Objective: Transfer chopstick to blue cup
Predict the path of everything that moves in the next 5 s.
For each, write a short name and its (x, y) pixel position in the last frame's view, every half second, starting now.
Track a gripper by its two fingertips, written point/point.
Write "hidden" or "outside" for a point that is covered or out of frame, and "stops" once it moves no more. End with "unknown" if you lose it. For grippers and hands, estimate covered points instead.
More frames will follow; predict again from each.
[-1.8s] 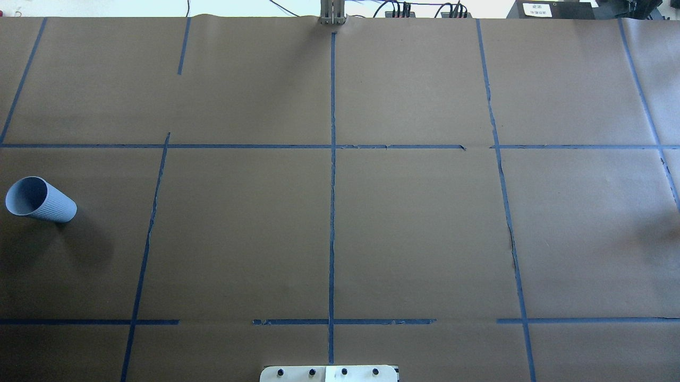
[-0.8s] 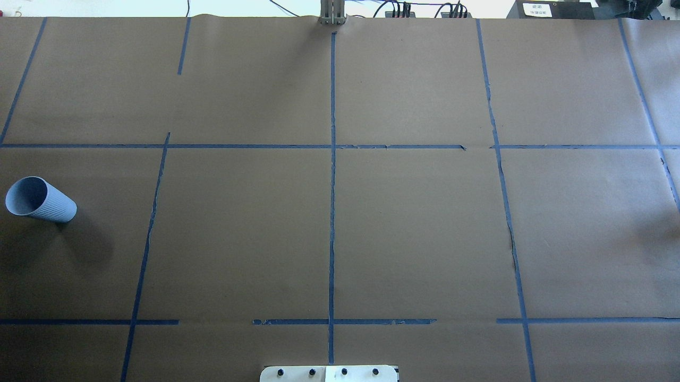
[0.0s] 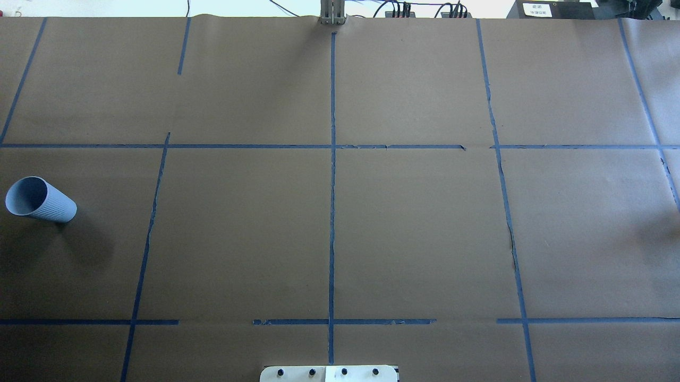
blue ribbed cup: (40, 201) (40, 201) (40, 201) (40, 201) (40, 201) (40, 200) (42, 197) (58, 182) (164, 178) (270, 175) (308, 181)
robot's left gripper: outside outside outside outside/(13, 186) outside/(29, 198) (2, 201)/(25, 200) (16, 200)/(18, 200) (27, 179)/(29, 179) (128, 147)/(130, 147) (252, 174)/(254, 174) (301, 190)/(303, 189)

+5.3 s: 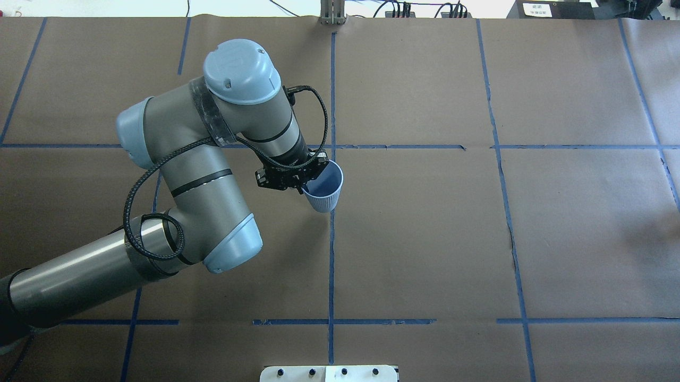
blue ribbed cup: (322, 186) (331, 198) stops
robot's left gripper: (307, 197)/(309, 196) (313, 201)/(315, 200) (305, 201)/(324, 196) (284, 191)/(327, 179) (232, 190)/(281, 180) (222, 189)/(271, 179) (222, 189)/(271, 179) (223, 189)/(273, 180) stops

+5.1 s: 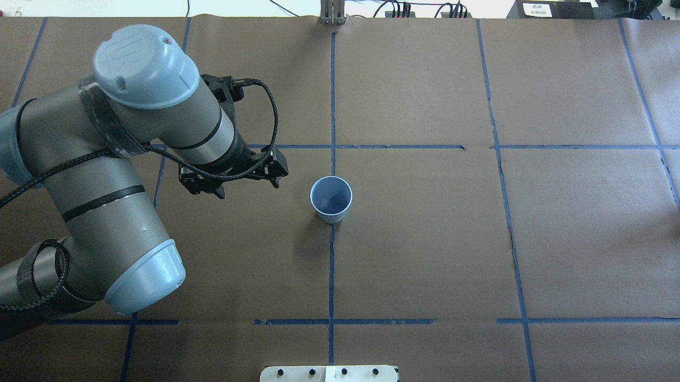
pink chopstick: hidden hidden hidden hidden hidden hidden hidden hidden (551, 52) (432, 68) (360, 111)
robot's left gripper: (225, 193)/(274, 184) (225, 195)/(275, 184) (227, 197)/(276, 185) (227, 197)/(276, 186) (227, 197)/(277, 186) (227, 197)/(276, 186) (206, 182)/(256, 171) (126, 149)/(177, 145) (16, 120)/(69, 122) outside outside
robot's right gripper: outside outside outside outside outside outside outside outside outside (438, 3)/(444, 3) (348, 76)/(354, 77)

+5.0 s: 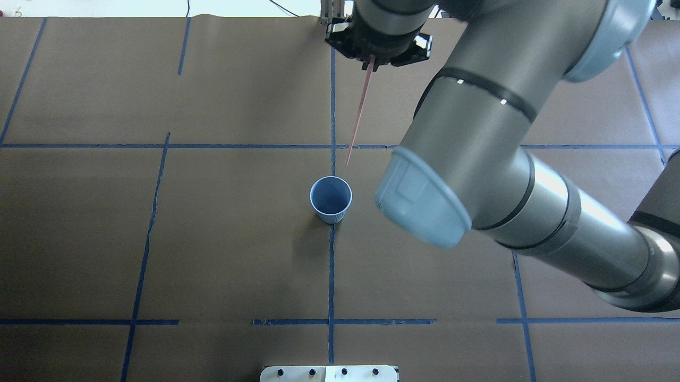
pink chopstick: (360, 109) (338, 161) (332, 171) stops
robot's right gripper: (349, 74)/(355, 75) (337, 115)/(342, 116) (324, 119)/(351, 121) (338, 94)/(393, 97) (469, 62)/(527, 60) (601, 64)/(652, 54) outside outside outside outside outside

